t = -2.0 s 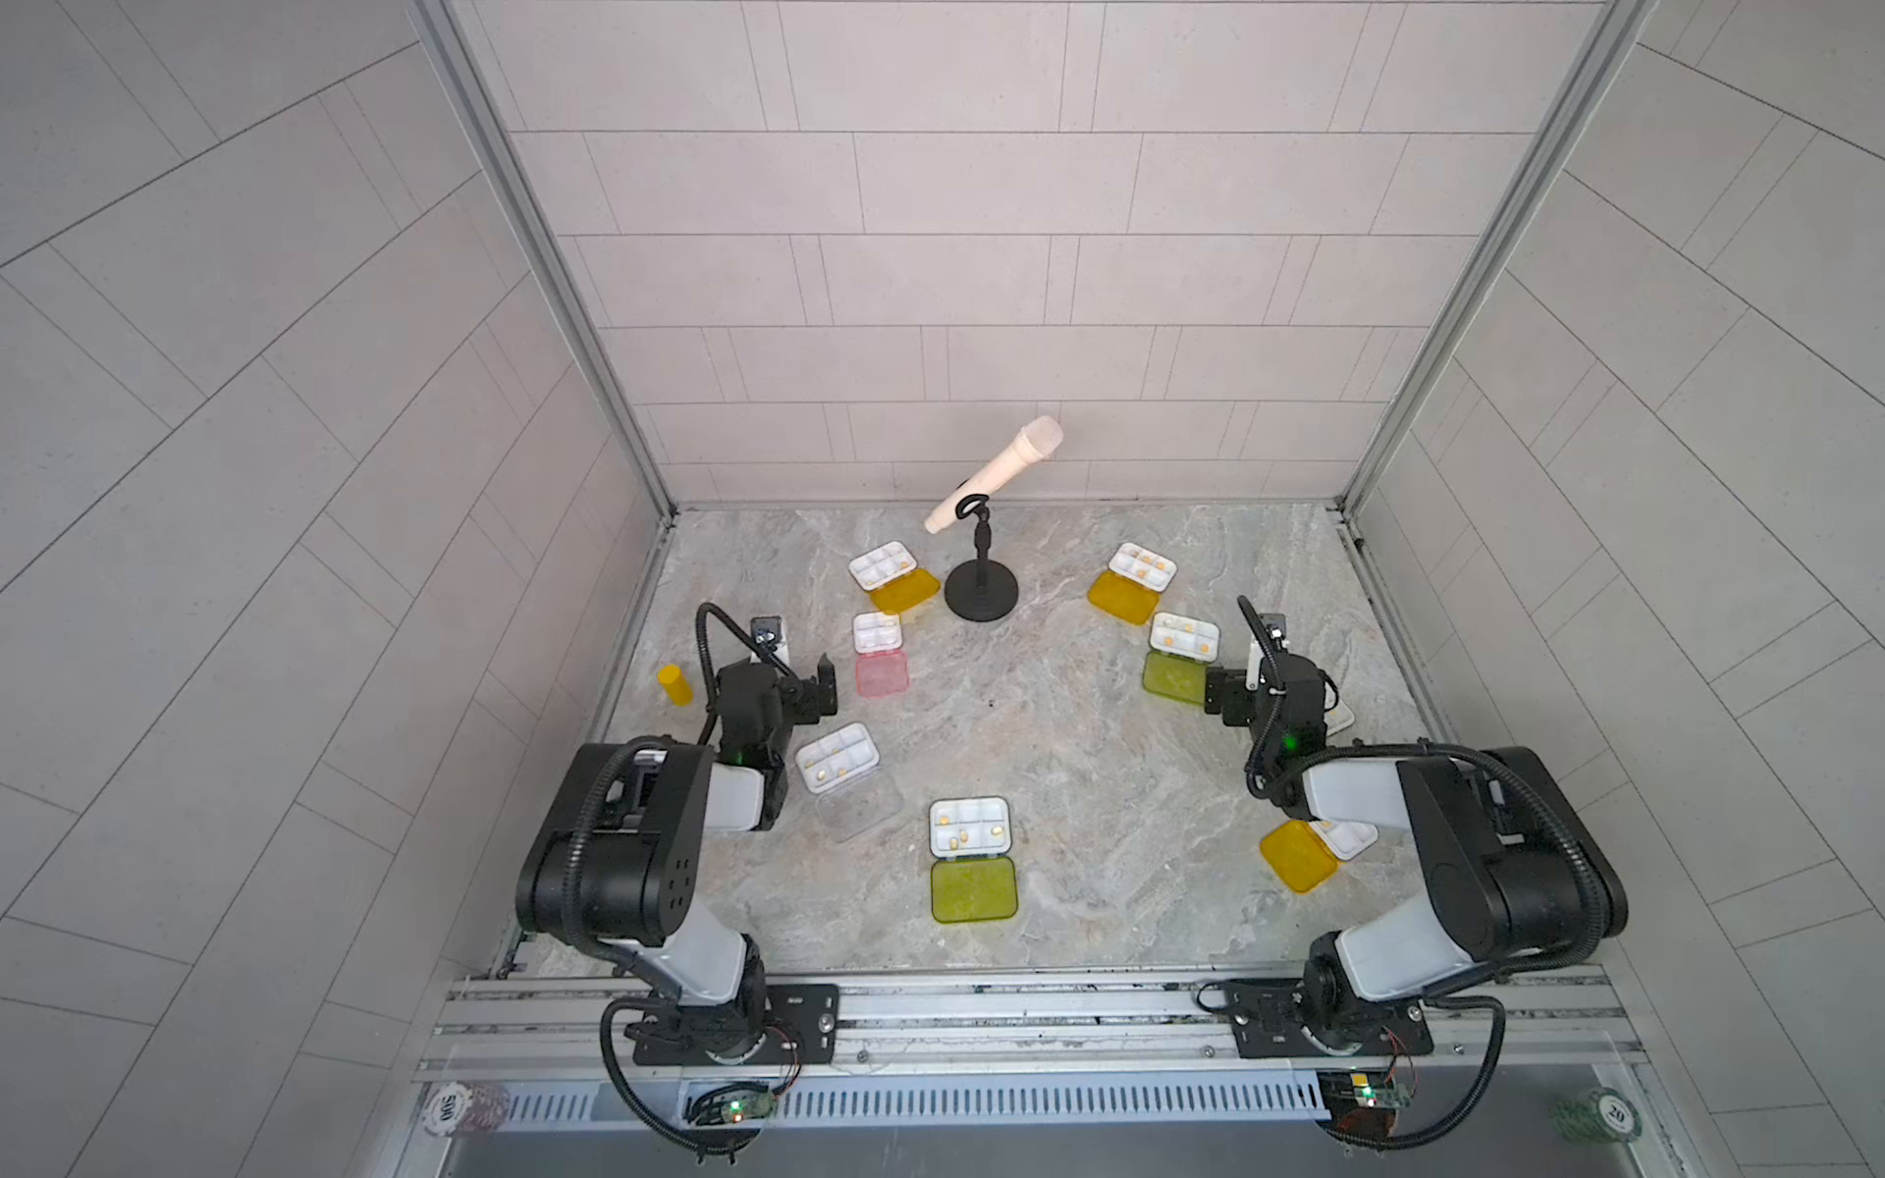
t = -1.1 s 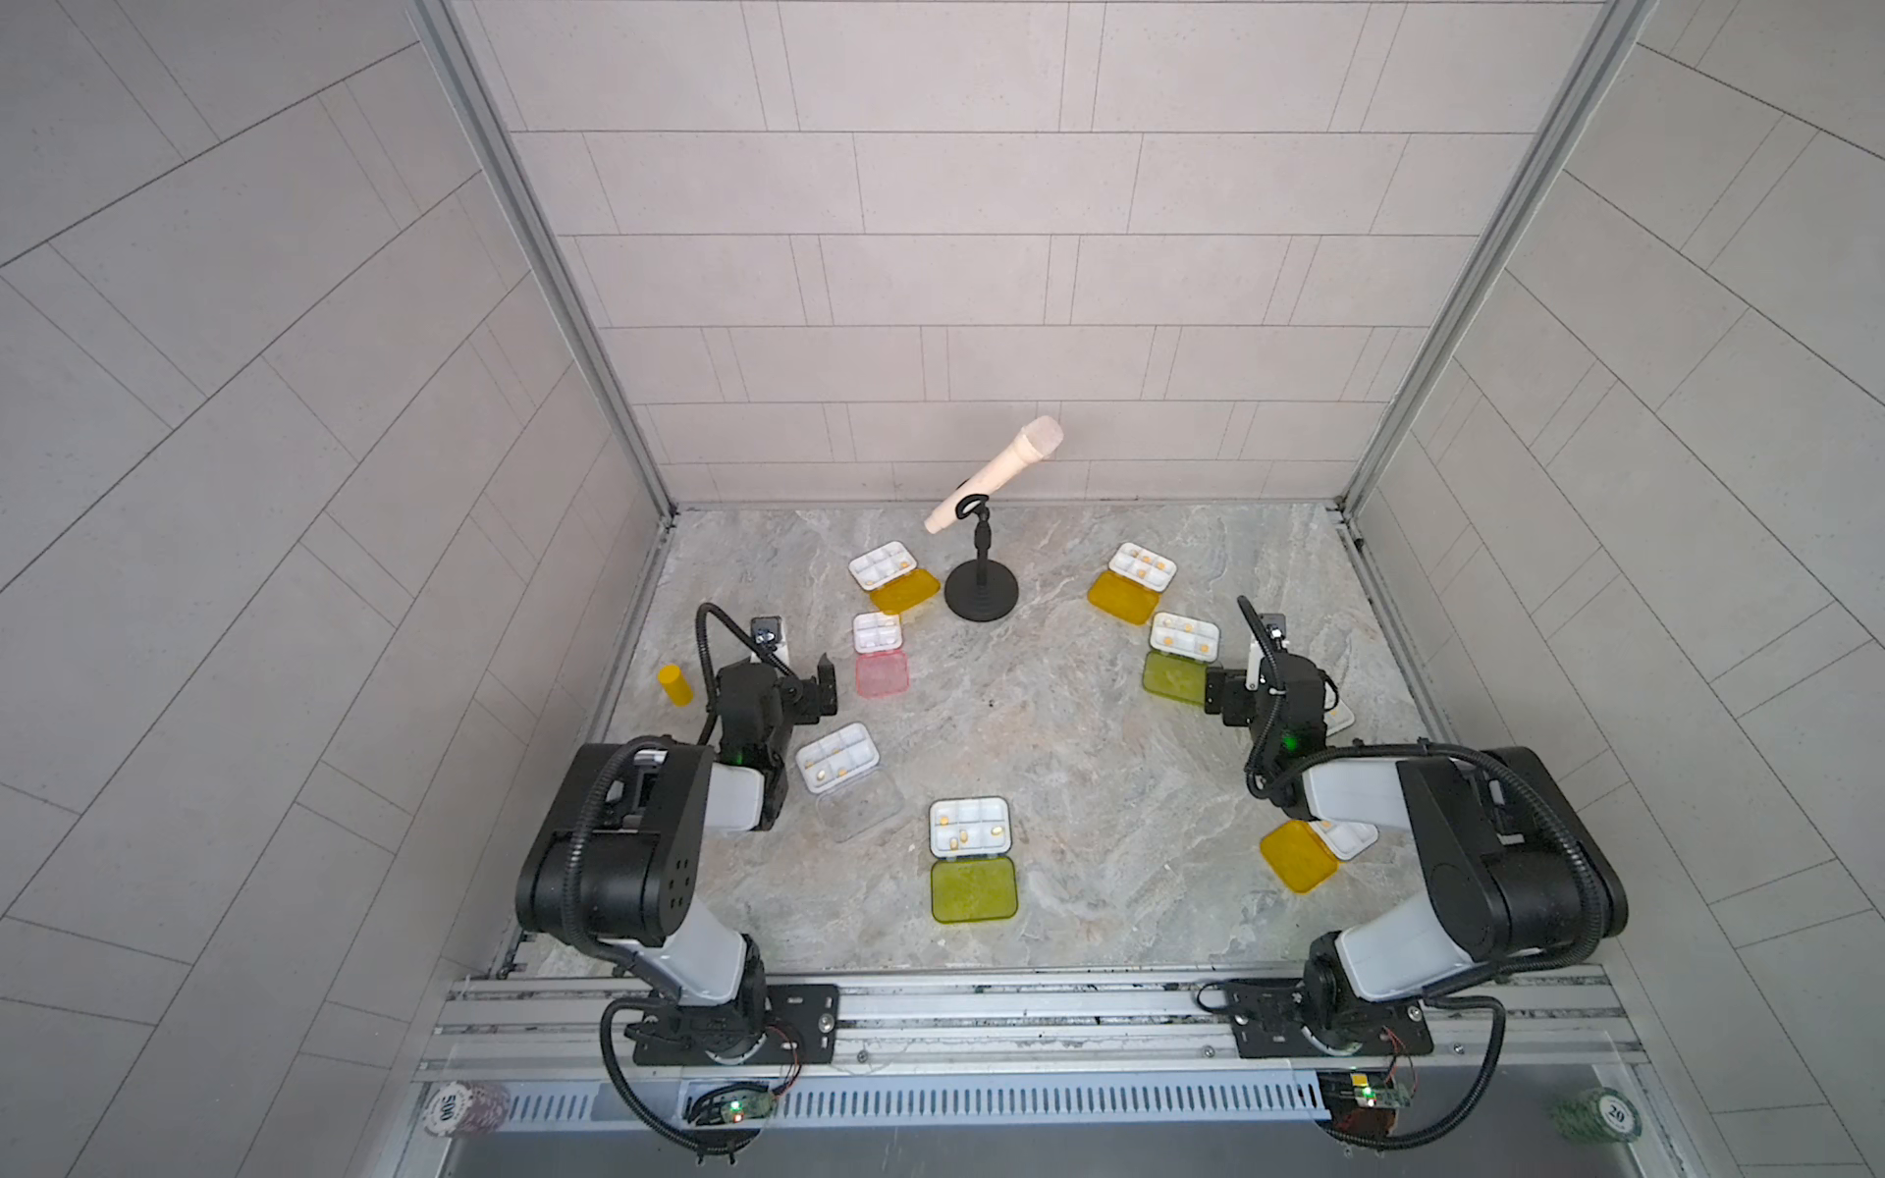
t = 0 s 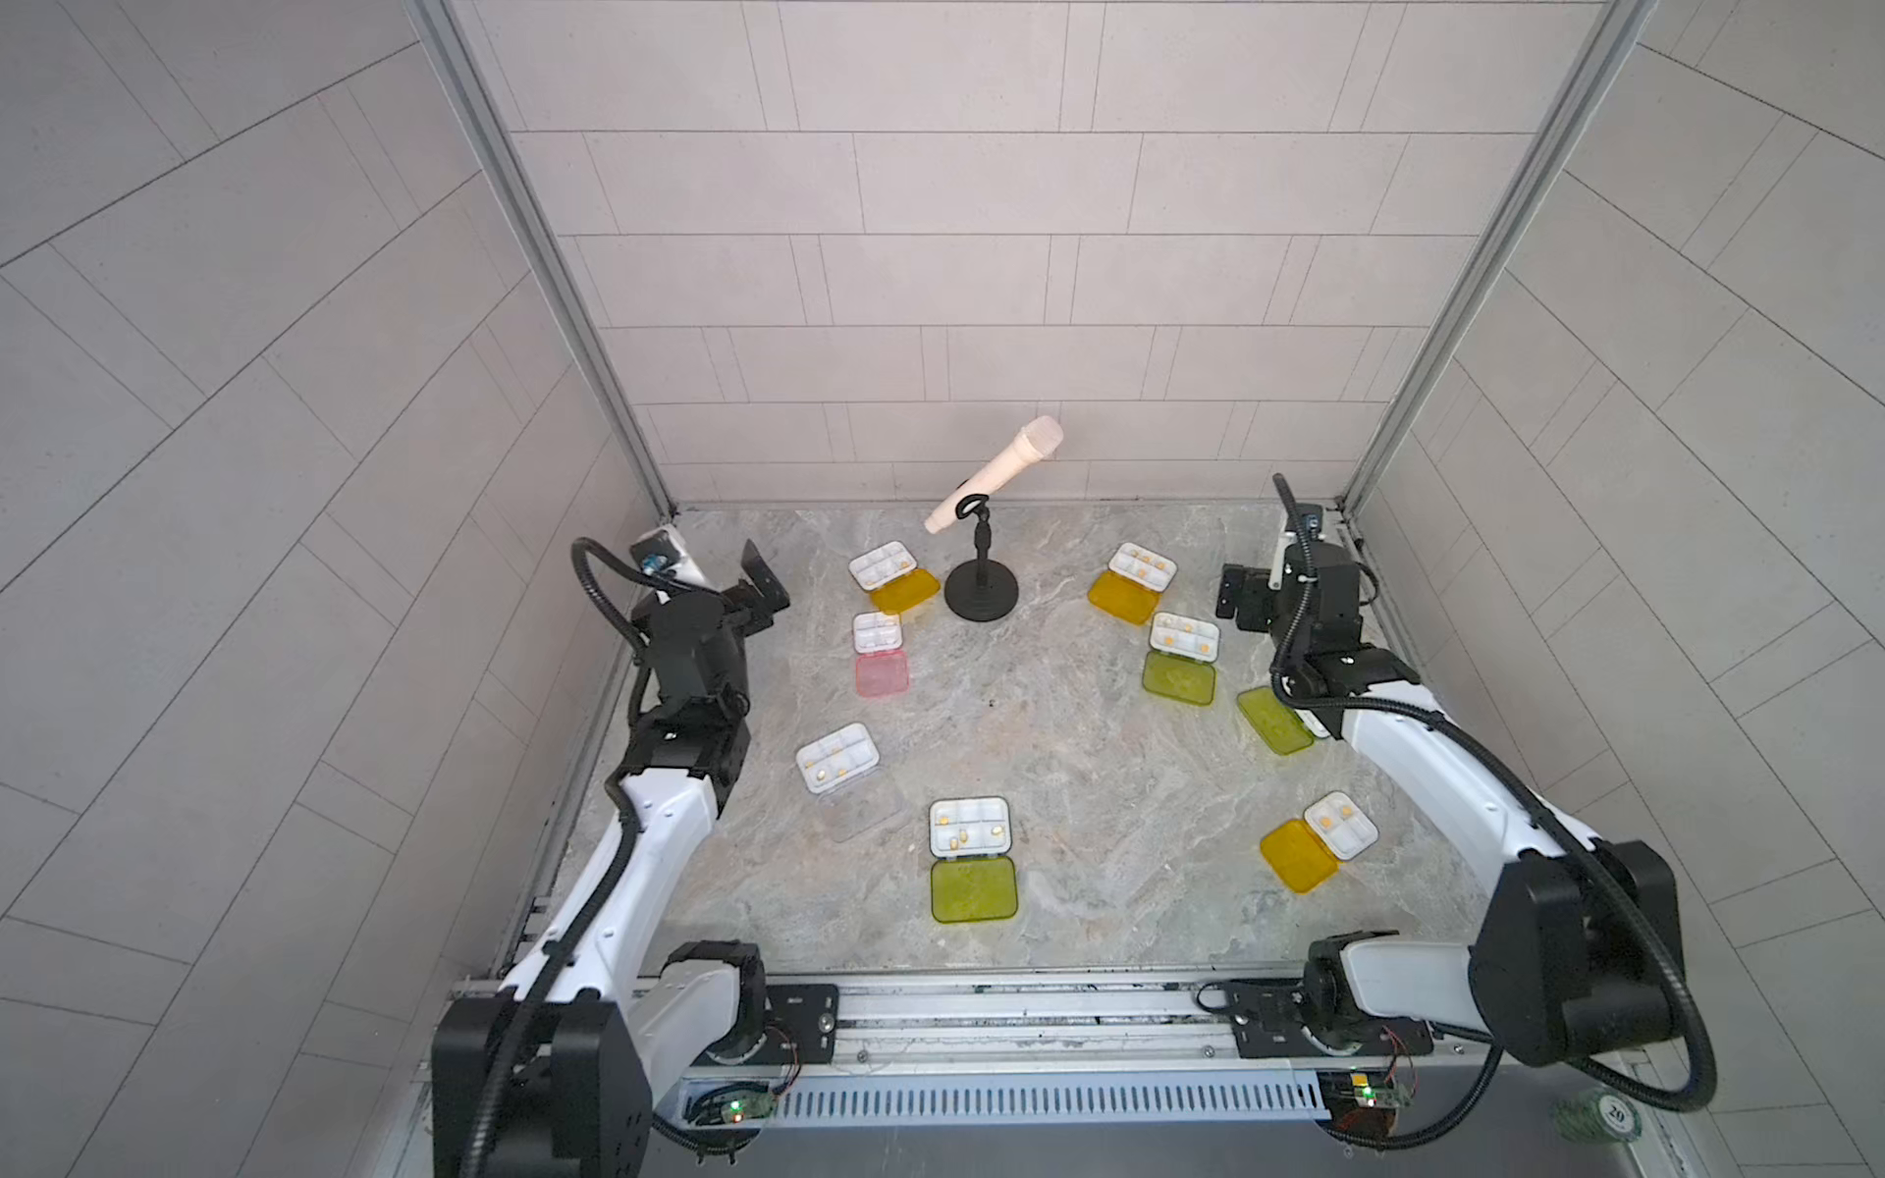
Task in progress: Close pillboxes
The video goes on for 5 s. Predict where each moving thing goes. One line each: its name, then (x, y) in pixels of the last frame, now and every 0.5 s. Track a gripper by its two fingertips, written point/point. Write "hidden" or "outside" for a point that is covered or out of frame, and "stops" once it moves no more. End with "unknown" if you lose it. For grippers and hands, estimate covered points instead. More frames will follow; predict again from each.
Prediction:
left gripper: (701, 568)/(751, 539) (703, 586)/(740, 542) (773, 609)/(814, 558) (798, 610)/(839, 551) (836, 604)/(878, 542) (792, 592)/(828, 527) (756, 592)/(788, 525) (713, 594)/(738, 527) stops
right gripper: (1225, 565)/(1290, 571) (1236, 587)/(1279, 594) (1160, 684)/(1169, 644) (1107, 730)/(1099, 677) (1110, 689)/(1104, 636) (1007, 813)/(987, 757) (912, 862)/(893, 801) (871, 895)/(858, 826) (867, 905)/(857, 835) (868, 909)/(860, 841) (882, 906)/(873, 838)

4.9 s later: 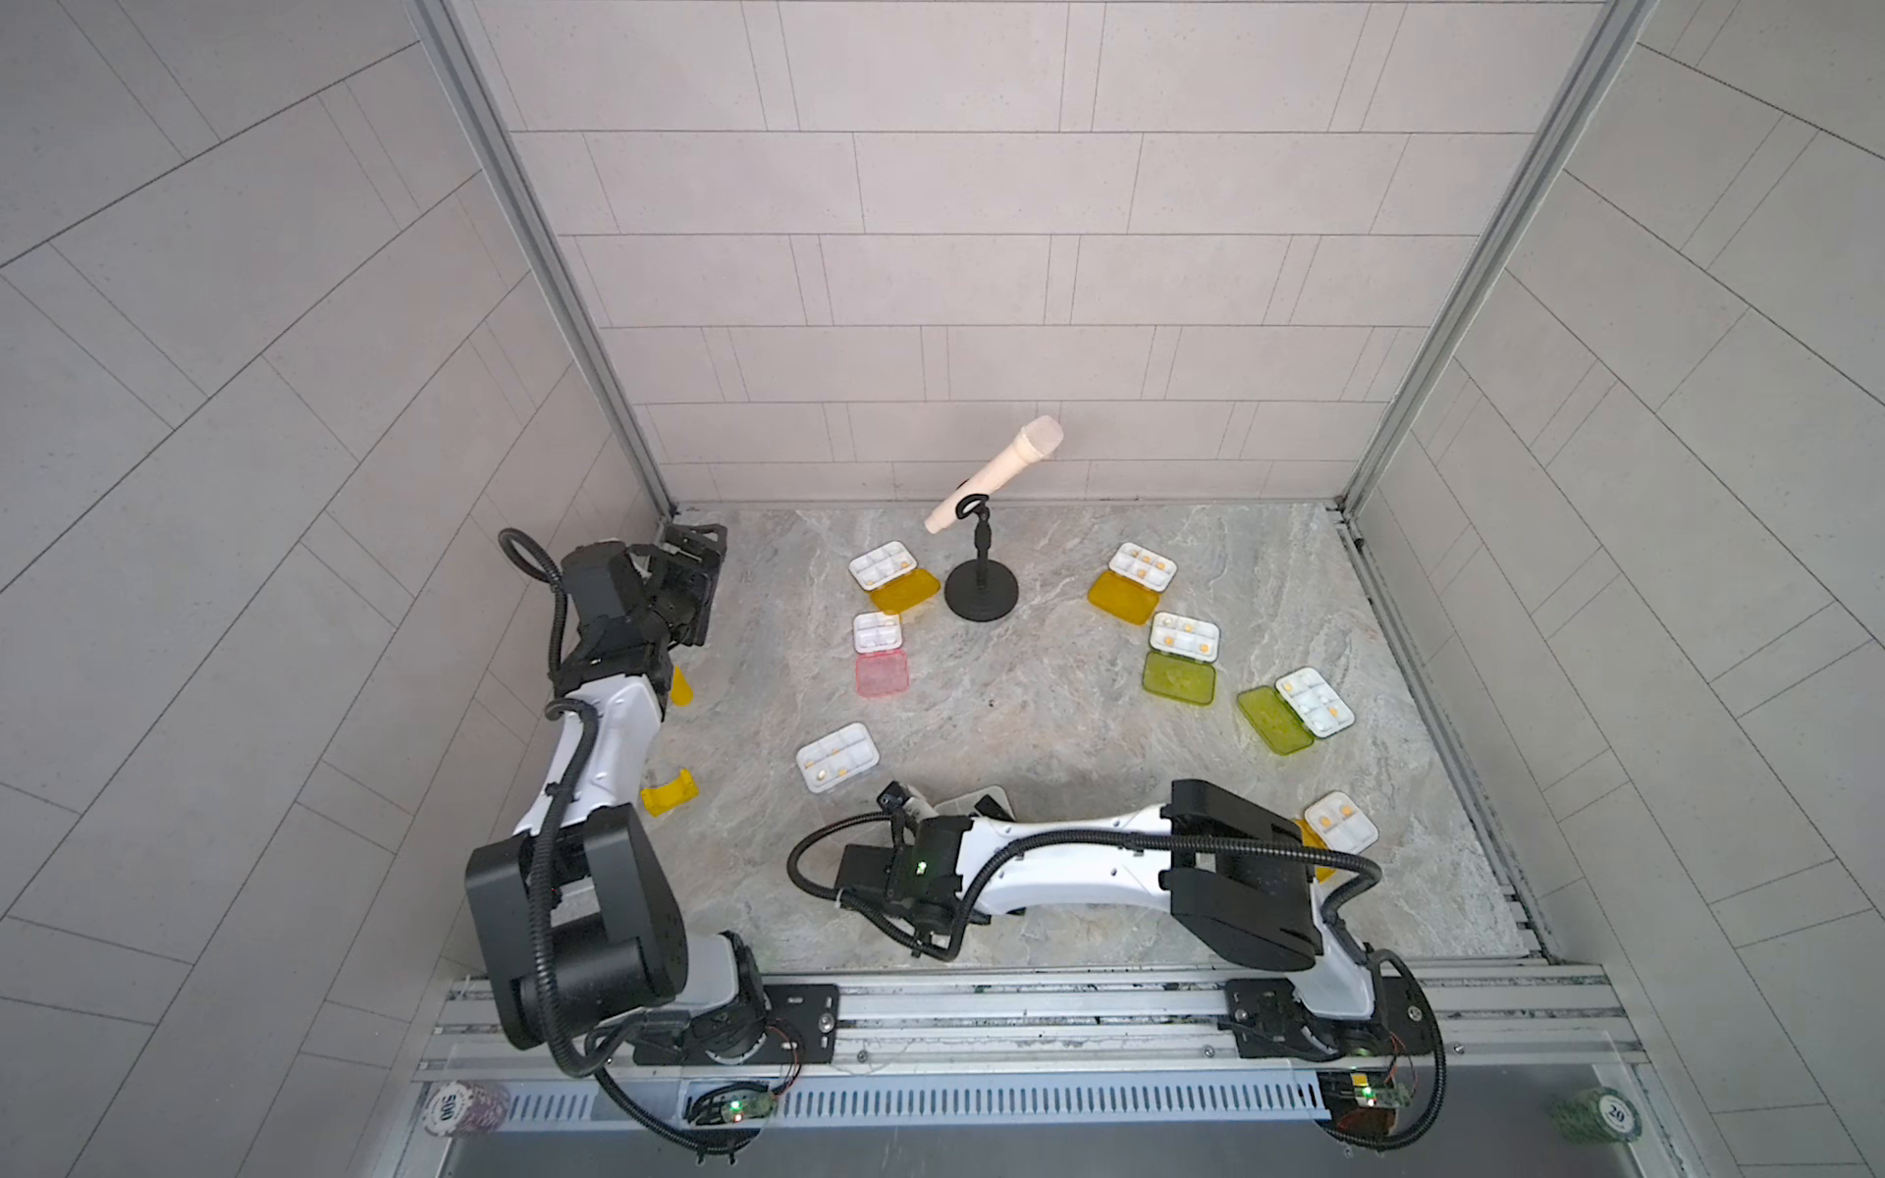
green-lidded white pillbox: (972, 848) (1010, 813) (1040, 777) stops
left gripper: (704, 595)/(725, 527) (716, 592)/(739, 524) (757, 592)/(786, 527) (901, 618)/(937, 562) (901, 652)/(949, 607) (894, 719)/(965, 677) (903, 770)/(993, 729) (936, 771)/(1027, 729) stops
right gripper: (869, 913)/(863, 845) (934, 878)/(913, 810) (993, 836)/(963, 775) (1087, 792)/(1060, 733) (1118, 752)/(1104, 695) (1125, 741)/(1116, 685) (1123, 751)/(1115, 695) (1131, 755)/(1123, 698) (1135, 759)/(1130, 701) (1125, 766)/(1129, 712) (1095, 766)/(1118, 717)

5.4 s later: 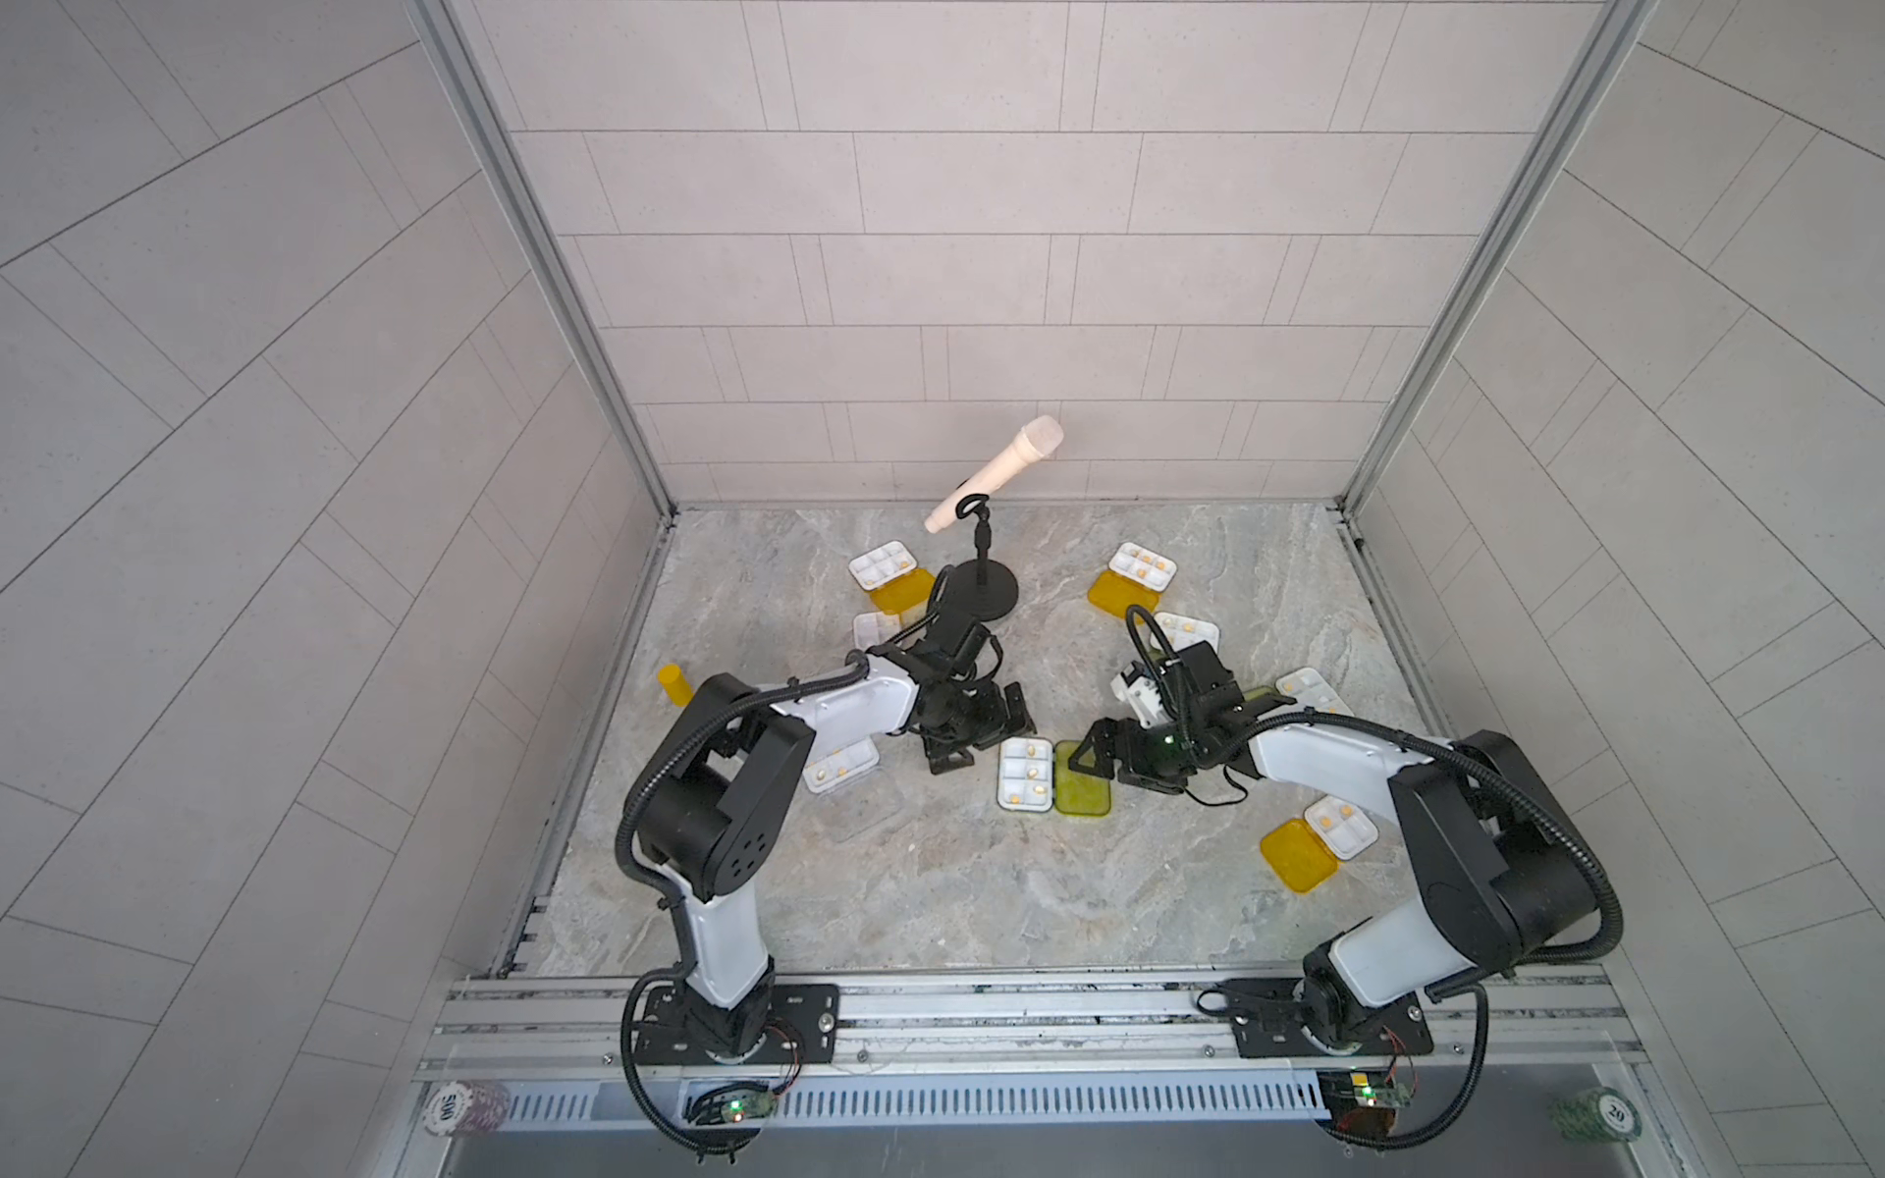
left gripper: (937, 772)/(1031, 730) (950, 776)/(1044, 735) (954, 777)/(1050, 736) (954, 777)/(1051, 736) (954, 777)/(1051, 736) (954, 777)/(1051, 736) (952, 777)/(1049, 736) (949, 773)/(1045, 731) (945, 767)/(1040, 722) (936, 755)/(1029, 705) (912, 725)/(999, 664)
right gripper: (1069, 766)/(1107, 722) (1062, 763)/(1103, 722) (1062, 763)/(1103, 722) (1063, 764)/(1107, 723) (1063, 763)/(1111, 724) (1063, 762)/(1113, 721) (1063, 760)/(1113, 719) (1058, 754)/(1108, 714) (1049, 745)/(1099, 706) (1037, 739)/(1083, 700) (1015, 739)/(1046, 699)

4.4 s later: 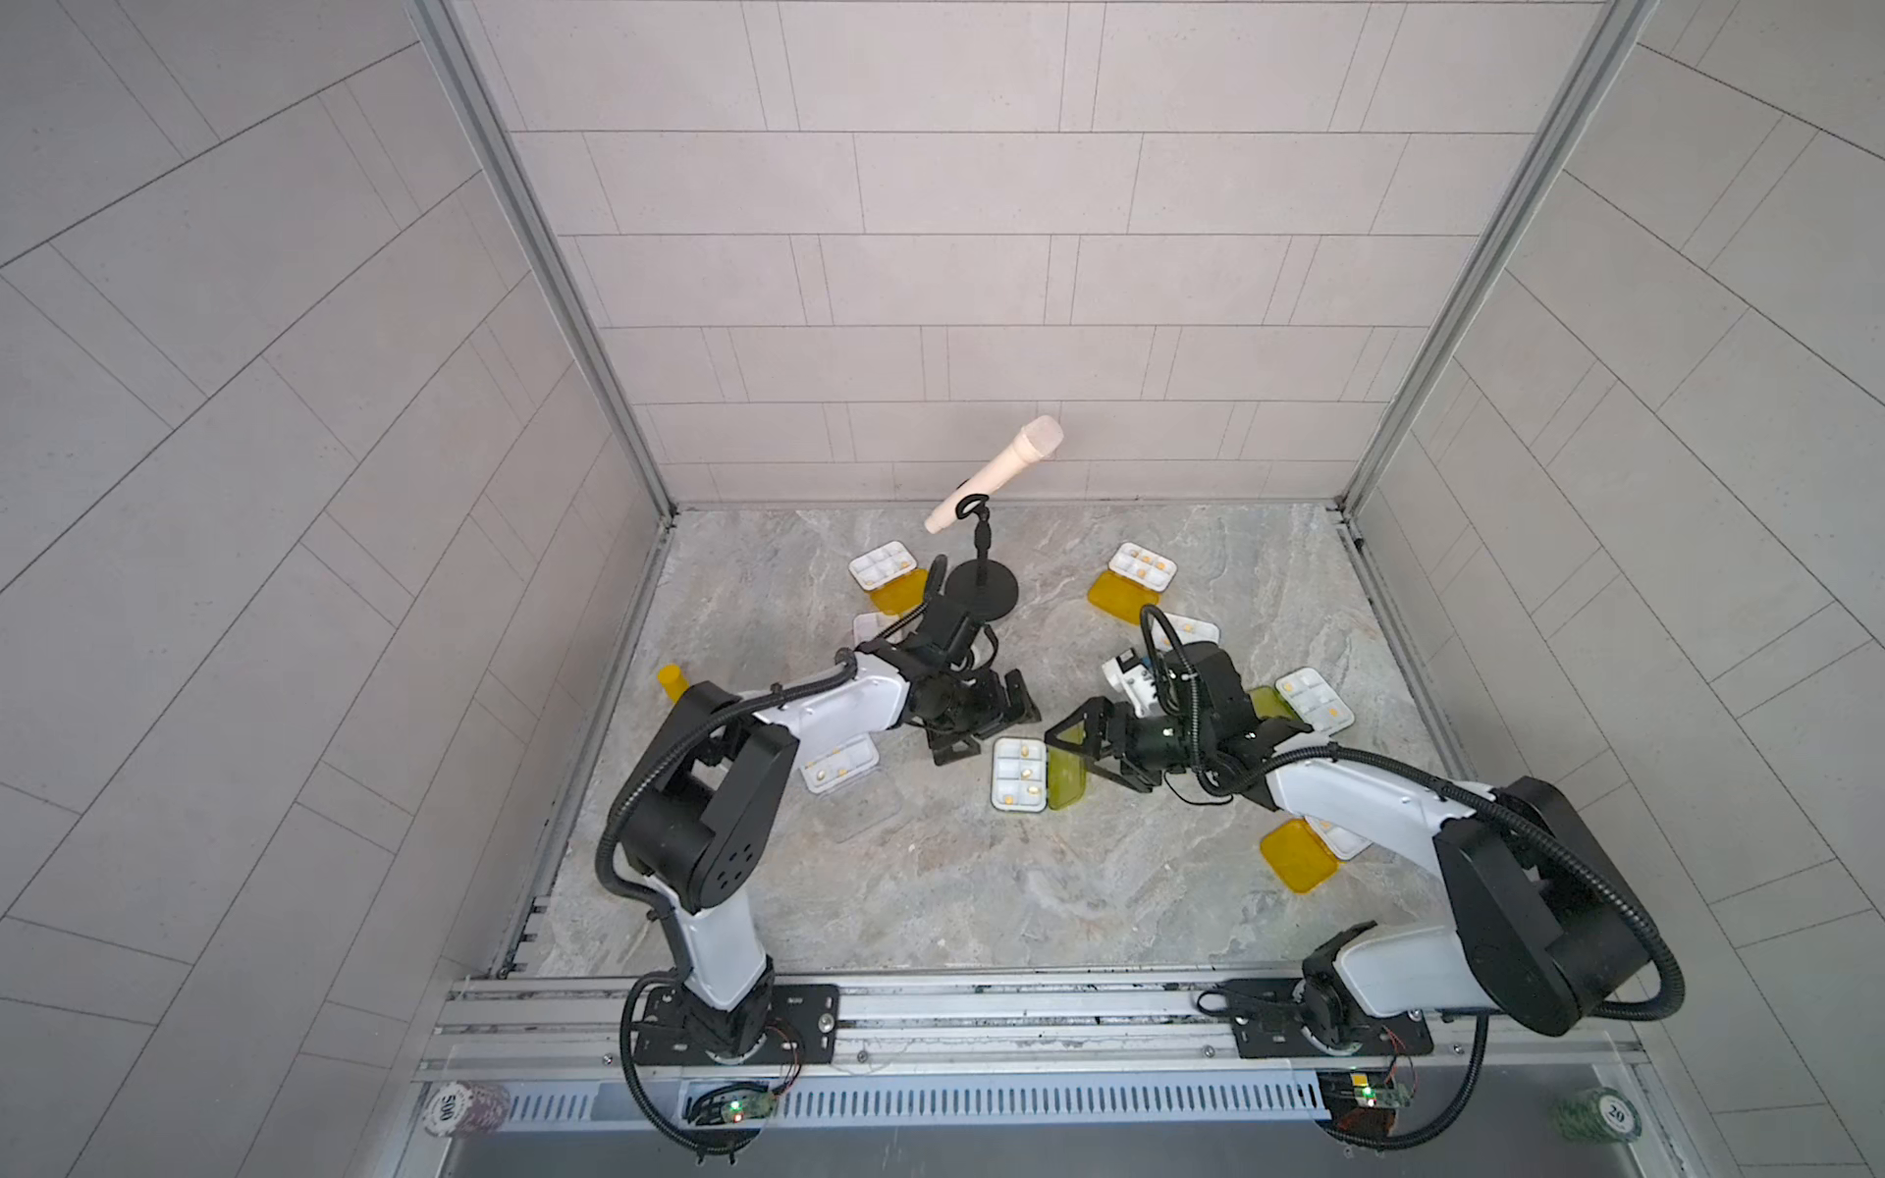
left gripper: (942, 763)/(1037, 716) (919, 733)/(1007, 675) (902, 718)/(988, 653) (894, 716)/(977, 651) (890, 715)/(972, 649) (887, 714)/(969, 647) (883, 712)/(965, 644) (875, 701)/(954, 630) stops
right gripper: (1043, 739)/(1093, 701) (1021, 739)/(1056, 699) (1015, 767)/(1018, 716) (1014, 787)/(1001, 732) (1009, 793)/(994, 737) (1003, 797)/(989, 741) (998, 802)/(983, 746) (990, 818)/(976, 759) (996, 810)/(985, 754) (1006, 784)/(997, 730) (997, 735)/(993, 682)

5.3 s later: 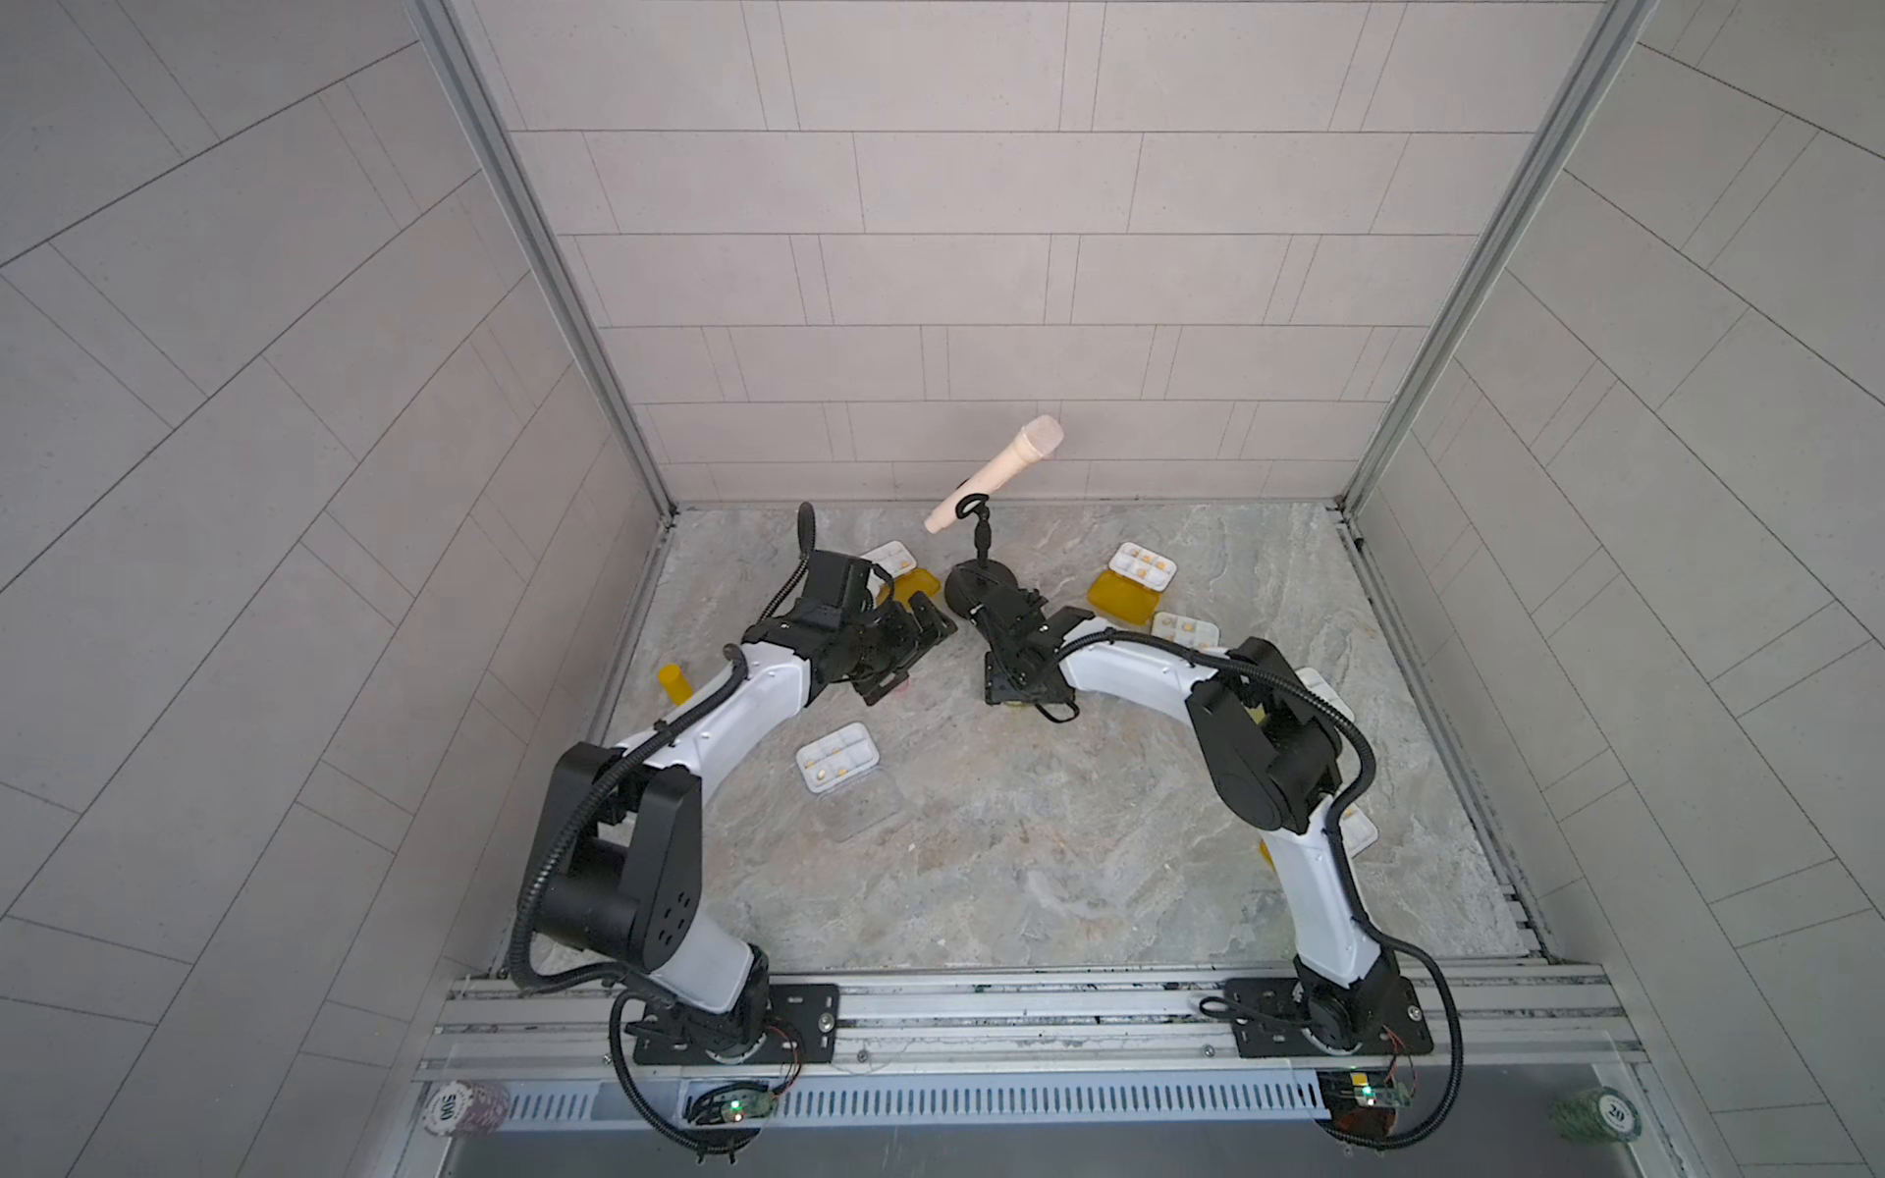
left gripper: (875, 704)/(954, 627) (875, 701)/(954, 627) (869, 698)/(951, 624) (881, 695)/(957, 626) (910, 695)/(972, 639) stops
right gripper: (990, 704)/(990, 651) (987, 689)/(987, 636) (987, 692)/(984, 639) (1055, 685)/(1054, 634) (1166, 710)/(1169, 657) (1175, 651)/(1187, 601) (1163, 618)/(1178, 571) (1167, 605)/(1181, 561) (1169, 610)/(1181, 566) (1168, 615)/(1180, 570) (1163, 624)/(1175, 580)

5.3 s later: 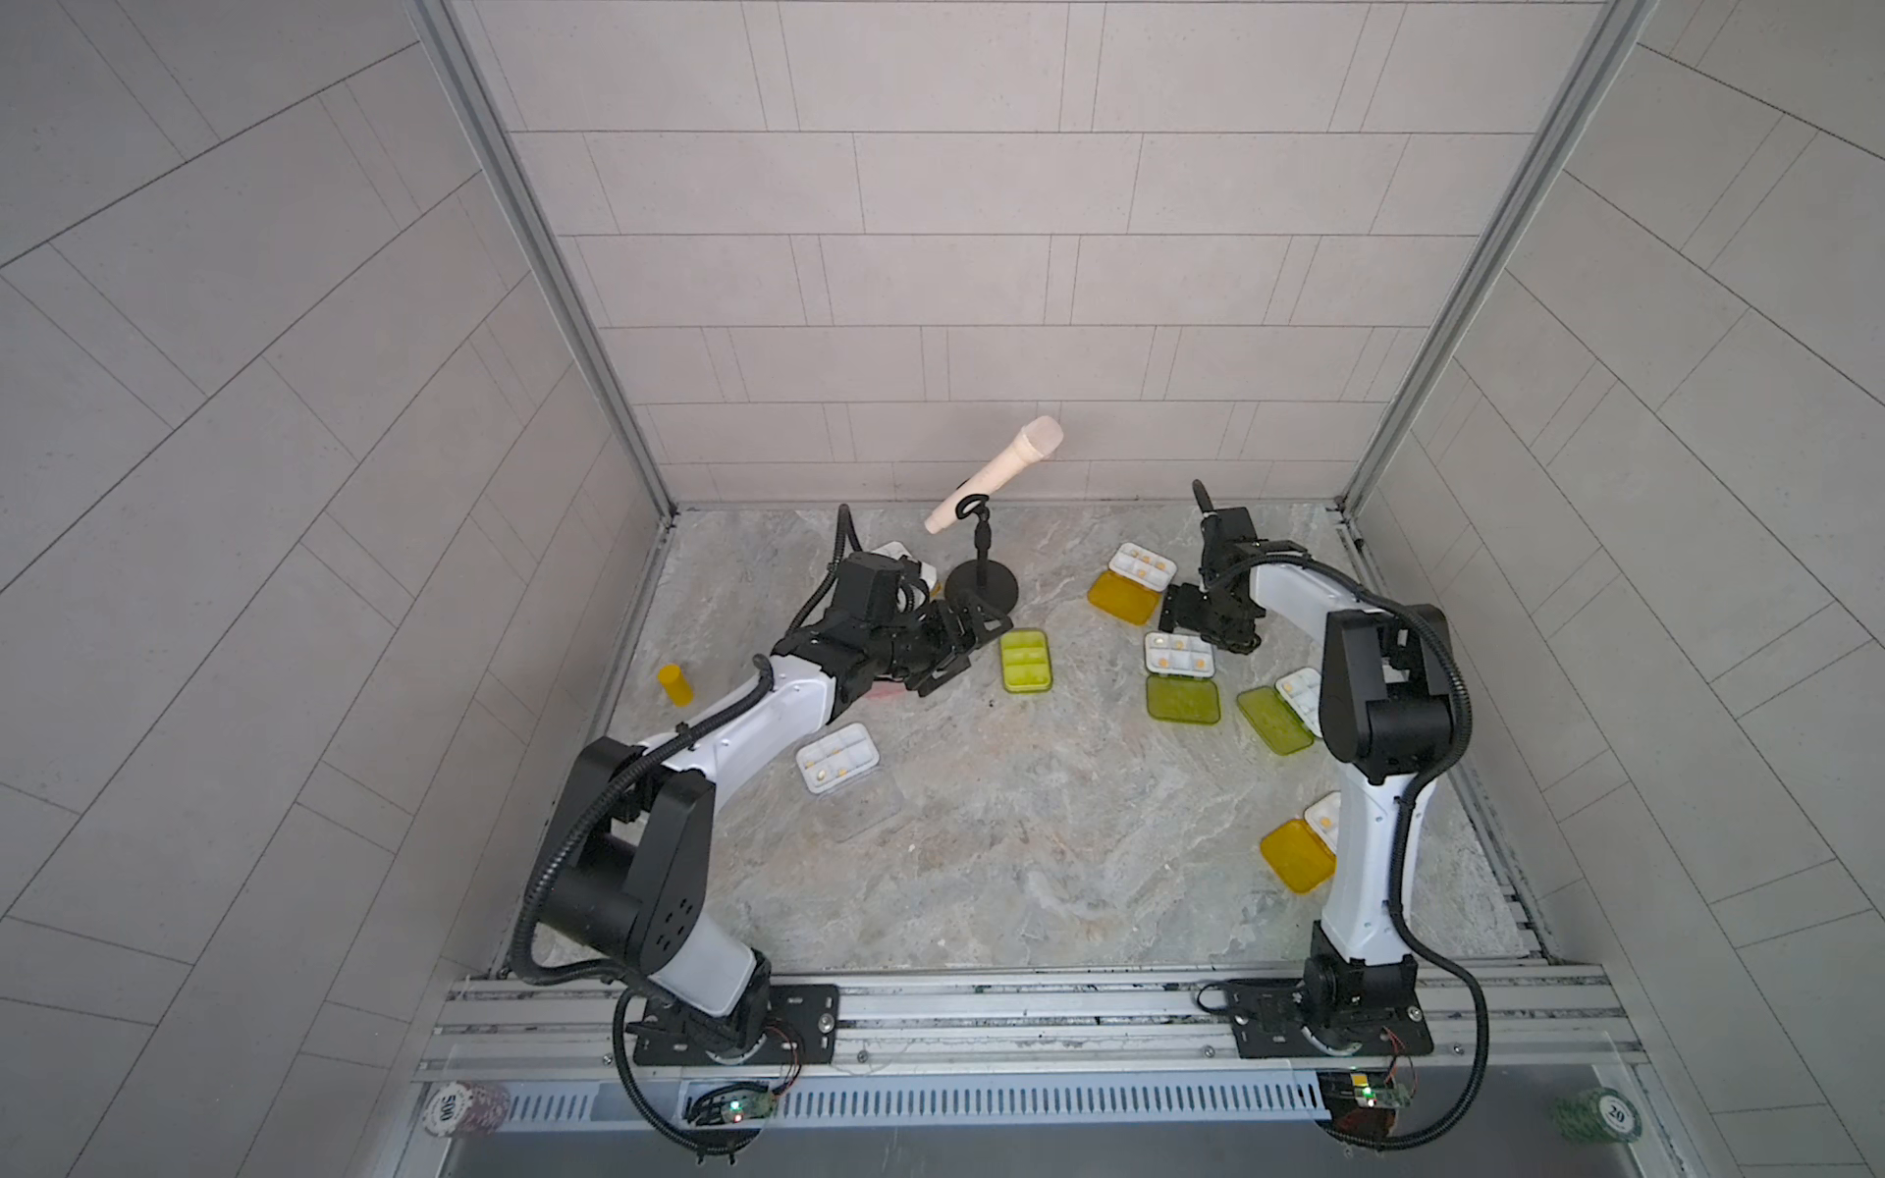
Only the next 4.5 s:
green-lidded white pillbox: (1181, 677) (1166, 695) (1152, 712) (1149, 716) (1149, 716) (1149, 716) (1149, 716) (1147, 717) (1130, 731) (1090, 757)
right gripper: (1160, 630)/(1172, 586) (1128, 649)/(1138, 602) (1096, 668)/(1103, 618) (1090, 692)/(1094, 640) (1087, 708)/(1090, 655) (1084, 712)/(1087, 659) (1085, 714)/(1087, 661) (1085, 718)/(1085, 665) (1066, 736)/(1065, 683) (1031, 772)/(1025, 716)

